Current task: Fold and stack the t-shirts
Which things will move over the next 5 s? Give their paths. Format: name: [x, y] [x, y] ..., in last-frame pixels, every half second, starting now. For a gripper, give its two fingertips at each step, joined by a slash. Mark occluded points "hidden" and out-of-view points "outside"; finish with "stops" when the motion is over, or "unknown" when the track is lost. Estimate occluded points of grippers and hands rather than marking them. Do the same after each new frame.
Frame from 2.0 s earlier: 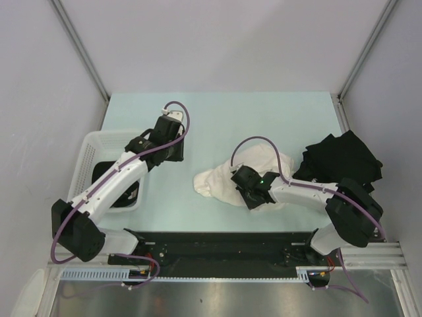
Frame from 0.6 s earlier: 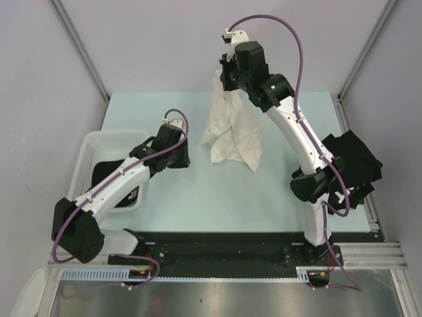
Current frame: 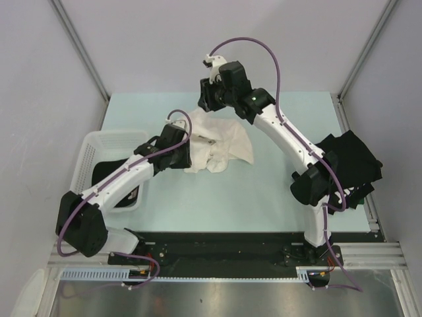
white t-shirt with floral print: [216, 141] [214, 144] [212, 146] [211, 147] [211, 146] [200, 127] [172, 129] [171, 132] [192, 124] [188, 124] [188, 133]
robot's left gripper: [184, 163]/[191, 163] [189, 160]/[196, 160] [194, 141]/[202, 142] [191, 147]/[198, 148] [193, 150]/[193, 150] [188, 87]/[188, 87] [151, 67]/[151, 67] [178, 74]/[178, 74] [199, 73]/[199, 73] [181, 56]/[181, 56] [179, 70]/[179, 70]
robot's right gripper: [200, 104]/[206, 101] [223, 126]/[230, 123] [235, 133]/[243, 130] [240, 130]/[247, 128] [238, 130]/[245, 128] [232, 131]/[239, 129] [217, 144]/[224, 142] [215, 156]/[222, 153] [216, 153]/[224, 151] [228, 149]/[236, 148] [225, 160]/[233, 158]

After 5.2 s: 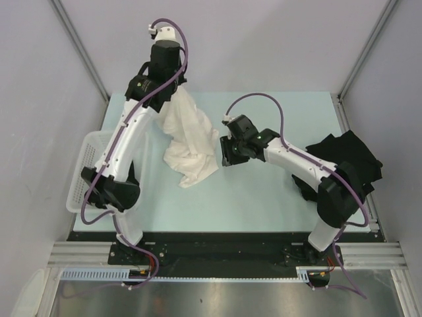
white t-shirt with floral print: [188, 135] [185, 145] [185, 145] [185, 145] [185, 145] [190, 145] [223, 141] [255, 138] [274, 139] [258, 127] [242, 115]
robot's left gripper: [173, 72]/[176, 71] [159, 81]/[167, 79] [163, 101]/[172, 100] [155, 113]/[166, 112] [154, 116]/[164, 115] [154, 116]/[164, 116] [154, 117]/[164, 116] [161, 124]/[173, 124] [175, 131]/[186, 131] [173, 143]/[183, 143] [175, 147]/[185, 146]
robot's right gripper: [223, 165]/[230, 163] [216, 171]/[223, 169] [213, 172]/[220, 170] [217, 170]/[223, 168] [214, 168]/[220, 166] [212, 166]/[215, 165] [217, 164]/[217, 164] [290, 92]/[290, 92] [285, 94]/[285, 94] [205, 76]/[205, 76] [233, 45]/[233, 45]

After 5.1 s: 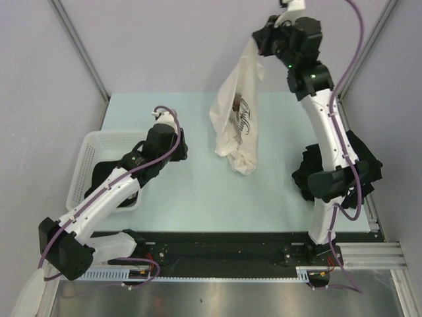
white t-shirt with floral print: [238, 112] [257, 116] [271, 114] [306, 119] [283, 117] [264, 113] [286, 91] [276, 105] [258, 113] [231, 121] [259, 117]
robot's left gripper: [178, 148]/[187, 147] [196, 154]/[205, 155] [232, 158]/[240, 161] [244, 149]/[254, 153] [237, 146]/[247, 149] [221, 152]/[231, 154] [223, 149]/[232, 151] [239, 143]/[249, 145] [223, 150]/[233, 152] [210, 152]/[220, 153] [215, 152]/[225, 154]
robot's right gripper: [254, 34]/[254, 34] [306, 34]/[306, 34] [325, 29]/[325, 29] [336, 29]/[336, 29] [287, 33]/[287, 33] [257, 43]/[257, 43] [278, 21]/[278, 21] [281, 36]/[281, 36] [234, 45]/[234, 45] [211, 53]/[211, 53] [290, 24]/[290, 24]

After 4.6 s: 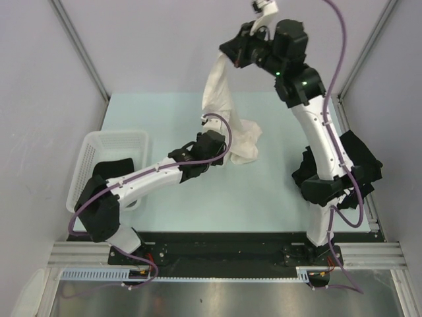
white t-shirt with floral print: [228, 122] [262, 116] [265, 115] [260, 113] stops
robot's left gripper: [210, 152]/[221, 153] [216, 152]/[226, 154] [232, 151]/[242, 153] [254, 159]/[263, 163] [260, 174]/[269, 179] [253, 165]/[262, 170] [261, 163]/[270, 169] [263, 166]/[272, 172] [260, 165]/[266, 168] [260, 165]/[260, 165] [199, 104]/[199, 104]
robot's right gripper: [221, 46]/[221, 46] [291, 27]/[291, 27] [286, 39]/[286, 39] [291, 38]/[291, 38] [293, 41]/[293, 41] [291, 42]/[291, 42] [290, 43]/[290, 43] [289, 45]/[289, 45] [287, 47]/[287, 47] [287, 49]/[287, 49] [295, 53]/[295, 53]

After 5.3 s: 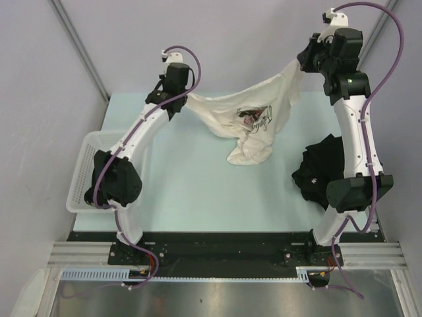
white t-shirt with floral print: [252, 114] [233, 91] [221, 87] [231, 113] [286, 119] [292, 113] [231, 116] [209, 129] [240, 144] [237, 143] [220, 143]
robot's left gripper: [172, 90]/[172, 90] [131, 61]/[131, 61] [99, 27]/[99, 27] [130, 66]/[130, 66] [72, 42]/[72, 42] [142, 73]/[142, 73] [139, 95]/[139, 95] [134, 97]/[134, 97] [178, 114]/[178, 114] [190, 121]/[190, 121] [181, 125]/[181, 125]
robot's right gripper: [300, 56]/[300, 56] [320, 37]/[320, 37] [339, 9]/[339, 9] [306, 60]/[306, 60] [362, 33]/[362, 33] [302, 40]/[302, 40] [179, 80]/[179, 80] [262, 29]/[262, 29] [252, 67]/[252, 67] [238, 59]/[238, 59] [203, 67]/[203, 67]

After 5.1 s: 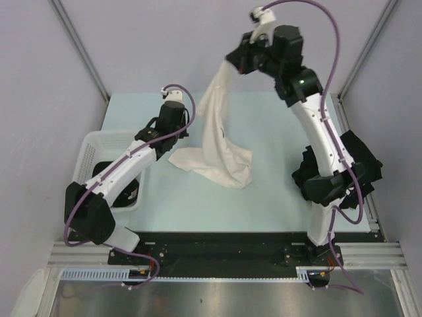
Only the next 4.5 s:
white t-shirt with floral print: [217, 143] [248, 136] [246, 135] [255, 121] [267, 110] [257, 114] [261, 114] [277, 102] [308, 78] [310, 86]
robot's left gripper: [180, 126]/[180, 126] [180, 128]/[180, 128] [187, 133]/[187, 133] [185, 142]/[185, 142] [187, 143]/[187, 143] [188, 143]/[188, 143] [192, 145]/[192, 145] [205, 146]/[205, 146] [201, 151]/[201, 151] [202, 149]/[202, 149]
robot's right gripper: [228, 56]/[228, 56] [312, 47]/[312, 47] [245, 49]/[245, 49] [304, 2]/[304, 2] [295, 37]/[295, 37] [223, 45]/[223, 45] [296, 48]/[296, 48] [285, 39]/[285, 39] outside outside

